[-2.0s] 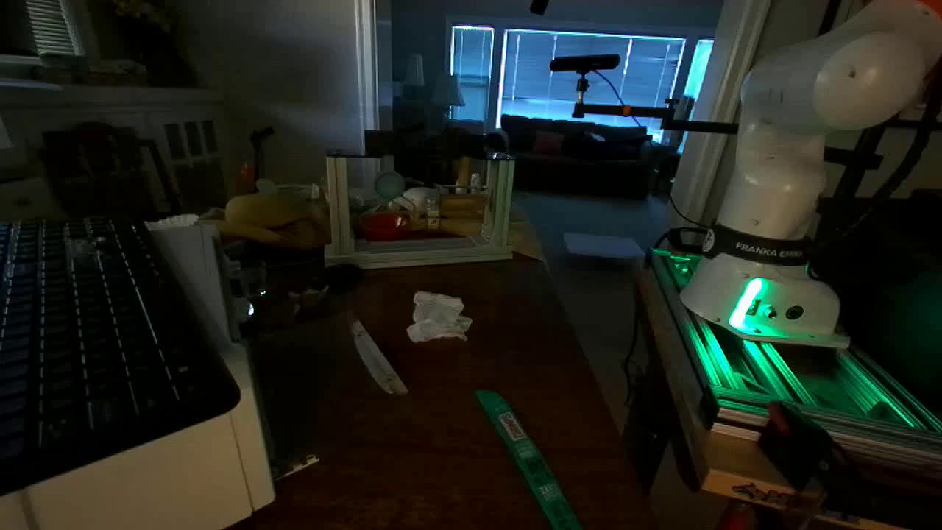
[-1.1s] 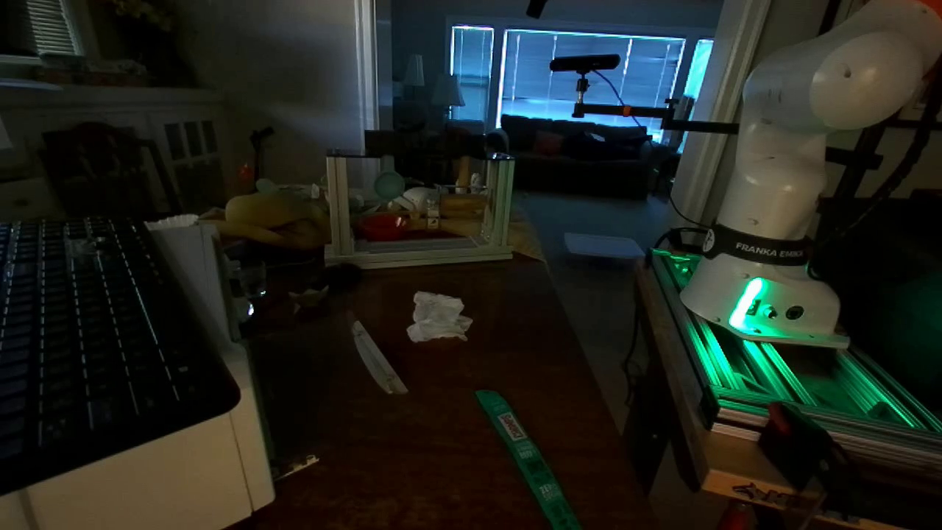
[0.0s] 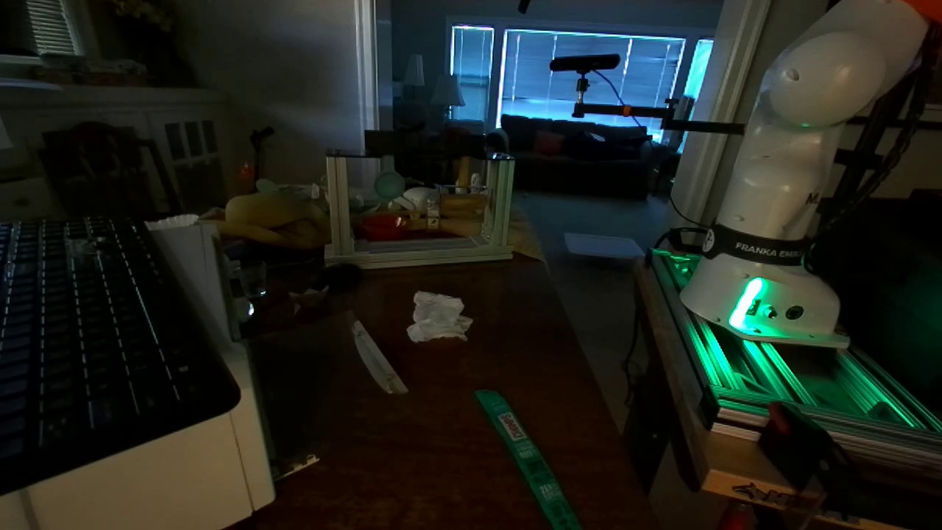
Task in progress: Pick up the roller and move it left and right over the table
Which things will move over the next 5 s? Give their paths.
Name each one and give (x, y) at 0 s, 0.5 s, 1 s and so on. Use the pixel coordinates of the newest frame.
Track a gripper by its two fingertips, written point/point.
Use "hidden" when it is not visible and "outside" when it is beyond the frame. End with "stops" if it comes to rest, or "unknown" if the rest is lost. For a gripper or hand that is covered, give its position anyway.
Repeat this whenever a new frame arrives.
gripper: (519, 12)/outside (517, 30)/(477, 17) (503, 61)/(464, 53) (501, 84)/(463, 77) (494, 101)/(458, 91) (491, 119)/(457, 111) (489, 126)/(455, 118) (487, 127)/(453, 120) (484, 133)/(454, 127) (483, 139)/(455, 134) (482, 142)/(455, 138)

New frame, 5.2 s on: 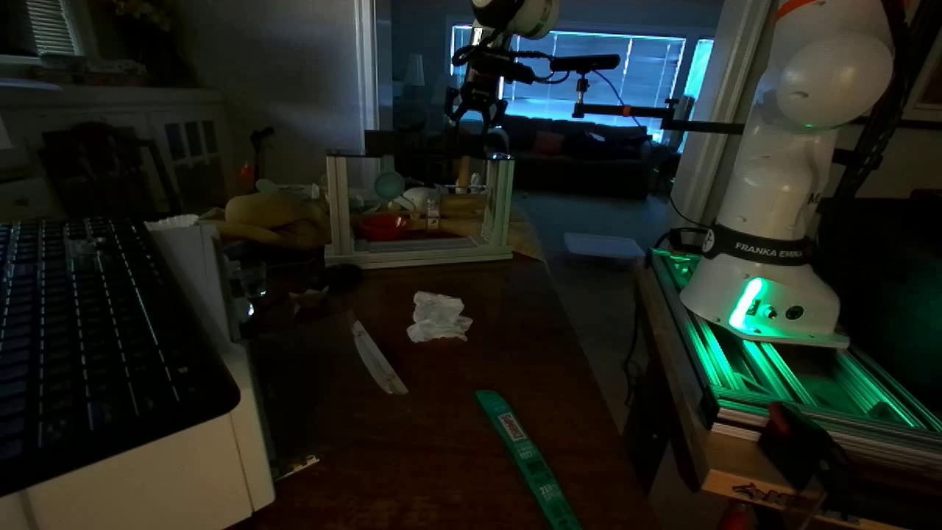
gripper: (481, 143)/(455, 138) (479, 144)/(455, 141) (478, 147)/(455, 143) (477, 149)/(455, 146) (477, 149)/(456, 146) (478, 149)/(456, 146) (480, 140)/(457, 136) (486, 135)/(463, 131) (488, 140)/(464, 137) (478, 145)/(454, 140) (478, 162)/(454, 156)

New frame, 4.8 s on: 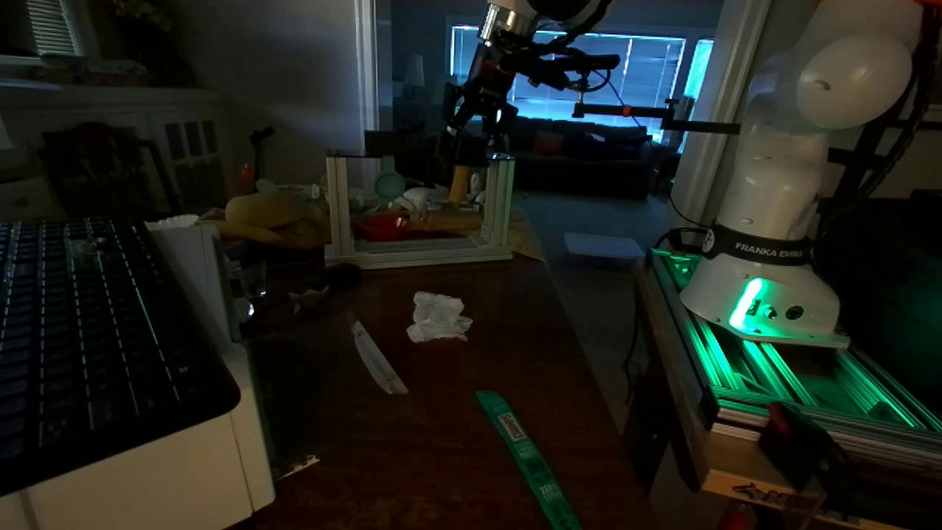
wooden roller with black grip block: (461, 185) (465, 203) (469, 221) (471, 238) (461, 252) (451, 263) (450, 266) (445, 275) (439, 278) (432, 279) (427, 266)
gripper: (477, 157)/(452, 151) (479, 161)/(454, 156) (485, 186)/(460, 183) (489, 208)/(463, 207) (476, 220)/(450, 220) (468, 231)/(441, 231) (467, 235)/(440, 235) (461, 241)/(433, 242) (452, 251)/(423, 251) (448, 249)/(419, 249) (441, 240)/(414, 238)

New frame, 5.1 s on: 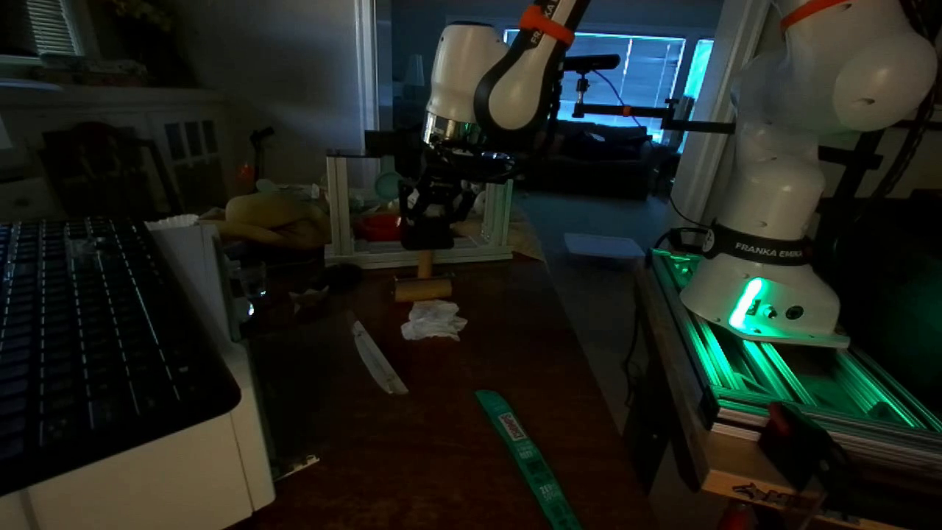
wooden roller with black grip block: (425, 262) (421, 263) (416, 273) (420, 292) (429, 308) (438, 316) (442, 317) (431, 294) (424, 271) (427, 267) (432, 285)
crumpled white tissue: (433, 319) (433, 319) (429, 327) (431, 342) (433, 353) (436, 353) (439, 350) (433, 337) stops
gripper: (441, 239)/(414, 238) (438, 240)/(411, 239) (433, 248)/(404, 248) (438, 263)/(407, 264) (447, 277)/(415, 277) (458, 286)/(425, 287) (457, 281)/(425, 281) (447, 266)/(416, 264) (438, 248)/(410, 245) (439, 251)/(412, 248) (441, 264)/(412, 262)

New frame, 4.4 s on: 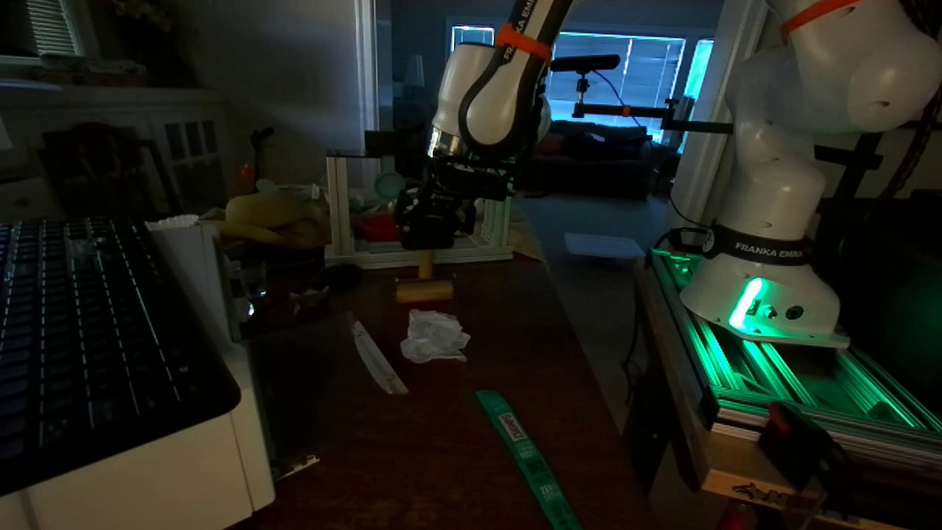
wooden roller with black grip block: (425, 264) (431, 282) (437, 298) (449, 306) (452, 305) (442, 290) (436, 275) (433, 264) (430, 253) (434, 244) (439, 235)
crumpled white tissue: (434, 337) (436, 337) (438, 337) (443, 337) (444, 334) (439, 325) (435, 318) stops
gripper: (439, 250)/(413, 247) (439, 260)/(411, 258) (452, 276)/(421, 275) (469, 287)/(437, 287) (466, 280)/(436, 280) (454, 269)/(425, 267) (444, 255)/(417, 252) (442, 246)/(417, 243) (443, 240)/(418, 237) (449, 227)/(424, 224) (458, 214)/(433, 211)

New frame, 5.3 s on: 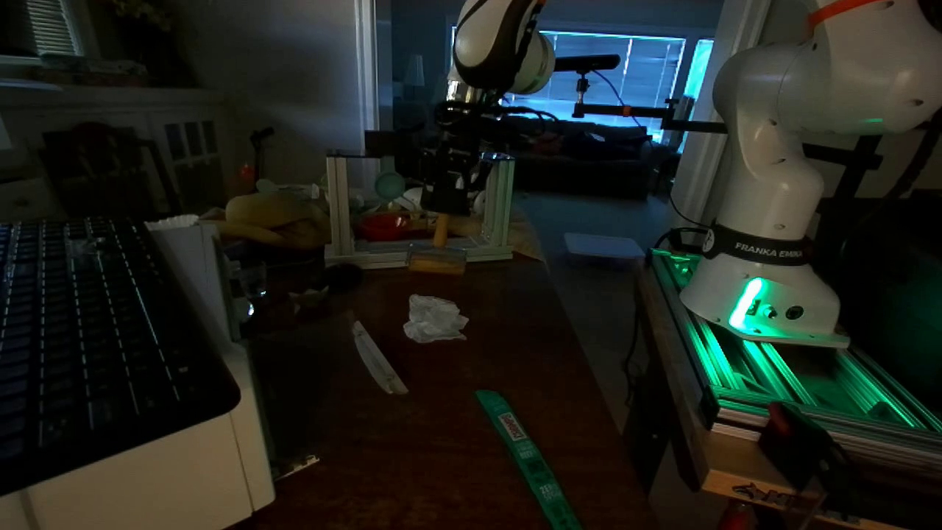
wooden roller with black grip block: (440, 231) (450, 218) (458, 206) (464, 196) (470, 184) (473, 173) (473, 169) (470, 170) (465, 174) stops
gripper: (460, 209)/(434, 205) (468, 196)/(443, 193) (474, 183)/(450, 182) (480, 173)/(456, 171) (485, 161)/(461, 159) (488, 150)/(464, 147) (489, 146)/(466, 143) (486, 147)/(464, 145) (481, 150)/(459, 148) stops

